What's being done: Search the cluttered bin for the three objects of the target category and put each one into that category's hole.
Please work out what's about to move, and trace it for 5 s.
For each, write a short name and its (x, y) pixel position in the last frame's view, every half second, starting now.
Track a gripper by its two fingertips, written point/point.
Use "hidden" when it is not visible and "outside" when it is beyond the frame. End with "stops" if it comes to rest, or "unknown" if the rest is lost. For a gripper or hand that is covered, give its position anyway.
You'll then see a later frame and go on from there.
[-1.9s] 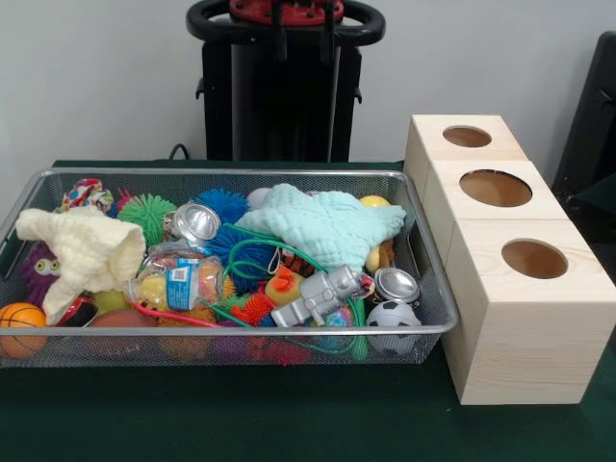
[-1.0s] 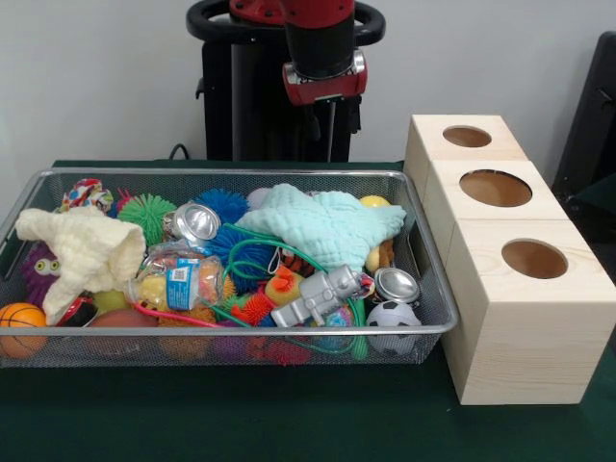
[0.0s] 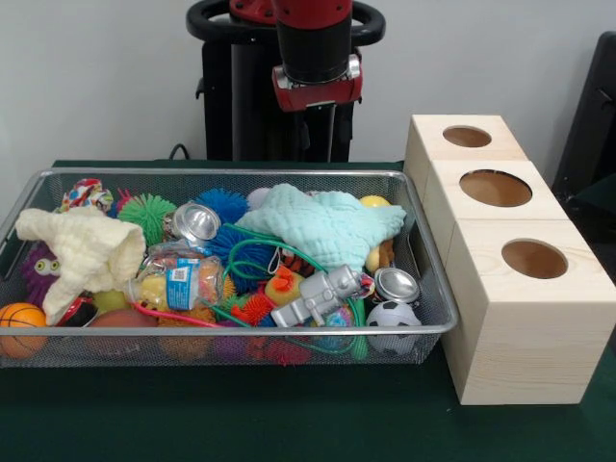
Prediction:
gripper: (338, 140)/(307, 146) (340, 160)/(308, 166) (343, 185)/(311, 193) (336, 209)/(302, 217) (325, 221)/(289, 229) (316, 232)/(278, 239) (312, 238)/(273, 244) (309, 245)/(269, 251) (305, 247)/(265, 254) (278, 237)/(236, 243) (249, 204)/(205, 208)

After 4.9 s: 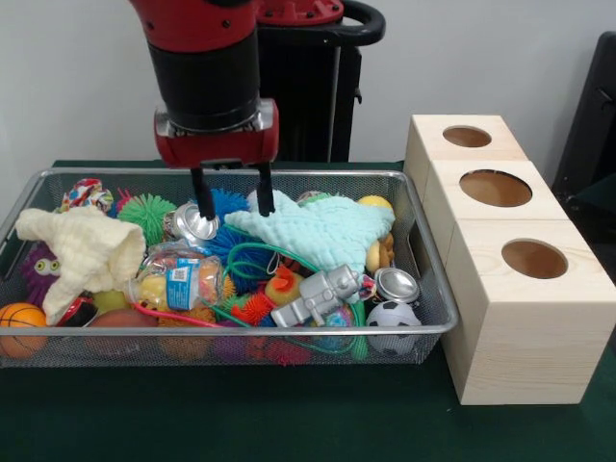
gripper: (254, 213)/(210, 217) (232, 183)/(188, 188) (189, 180)/(145, 184) (164, 177)/(121, 181) (155, 169)/(115, 172) (148, 139)/(111, 143) (168, 133)/(131, 137) (199, 158)/(163, 165) (217, 170)/(182, 177) (210, 181)/(176, 188) (203, 189)/(170, 196)

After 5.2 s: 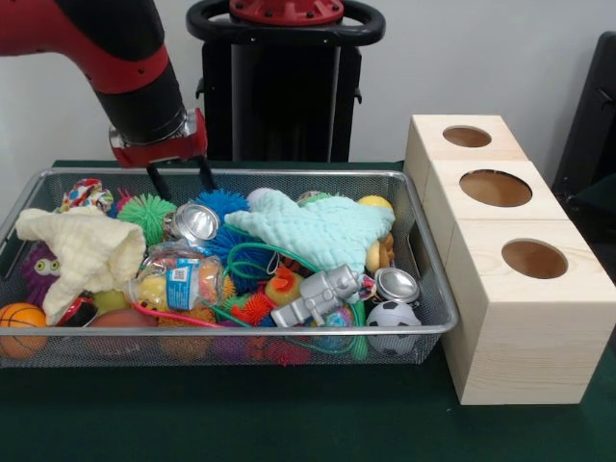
crushed silver can: (192, 224) (191, 226) (191, 238) (190, 238) (187, 240) stops
gripper: (203, 193)/(170, 200) (209, 206)/(177, 213) (207, 226)/(175, 233) (207, 228)/(176, 235) (205, 228)/(173, 235) (203, 230)/(170, 237) (203, 230)/(170, 237) (198, 227)/(166, 233) stops

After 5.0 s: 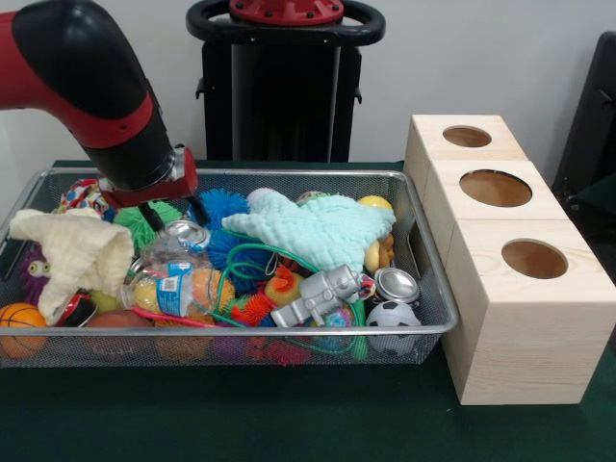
crushed silver can: (183, 239) (176, 240) (171, 227) (172, 227) (172, 227) (172, 227) (172, 227) (172, 228) (176, 227) (188, 232) (189, 232)
gripper: (195, 226)/(163, 232) (182, 221)/(150, 227) (139, 214)/(107, 218) (113, 210)/(81, 212) (140, 178)/(107, 181) (147, 160)/(112, 163) (162, 157)/(127, 160) (195, 185)/(161, 190) (211, 218)/(179, 224) stops

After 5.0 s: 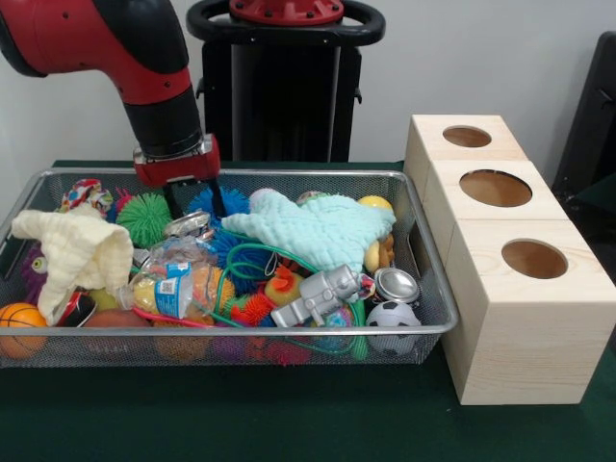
crushed silver can: (189, 232) (189, 233) (188, 238) (179, 240) (166, 240) (159, 241) (182, 221) (191, 226) (203, 232) stops
clear plastic bottle with blue label: (167, 292) (166, 293) (163, 297) (161, 303) (163, 304) stops
gripper: (213, 219)/(183, 225) (231, 218)/(200, 225) (238, 220)/(205, 226) (216, 219)/(181, 225) (182, 216)/(145, 219) (174, 216)/(133, 219) (211, 192)/(166, 195) (203, 149)/(156, 149) (181, 163)/(131, 163) (173, 248)/(125, 249) (193, 289)/(149, 292)

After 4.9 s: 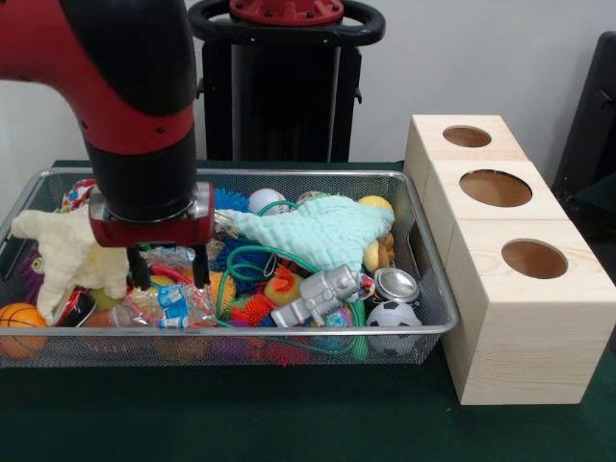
clear plastic bottle with blue label: (166, 306) (169, 308) (172, 311) (174, 313) (173, 309) (171, 308) (171, 310) (171, 315) (174, 318) (177, 315) (177, 313)
gripper: (188, 285)/(144, 288) (211, 294)/(168, 298) (222, 304)/(179, 308) (224, 313)/(182, 317) (220, 307)/(177, 311) (221, 289)/(176, 293) (224, 280)/(182, 284) (218, 305)/(178, 310) (219, 306)/(178, 311) (211, 314)/(205, 315) (217, 322)/(212, 322)

